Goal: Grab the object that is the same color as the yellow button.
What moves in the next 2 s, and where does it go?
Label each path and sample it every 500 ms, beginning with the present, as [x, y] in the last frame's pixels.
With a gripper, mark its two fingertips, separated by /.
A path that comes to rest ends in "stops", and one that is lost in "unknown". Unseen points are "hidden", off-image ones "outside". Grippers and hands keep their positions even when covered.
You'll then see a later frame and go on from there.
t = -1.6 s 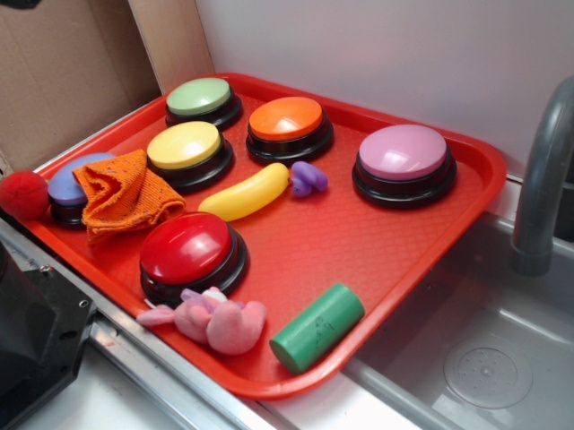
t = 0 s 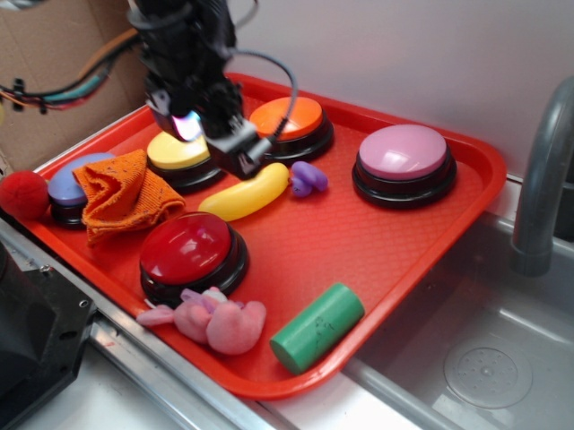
yellow toy banana: [247, 194] [249, 197] [239, 171] [212, 103] [184, 34]
robot's right gripper: [191, 128]/[240, 153] [230, 180]/[274, 205] [252, 195]/[282, 214] [227, 147]/[258, 159] [185, 28]/[220, 34]

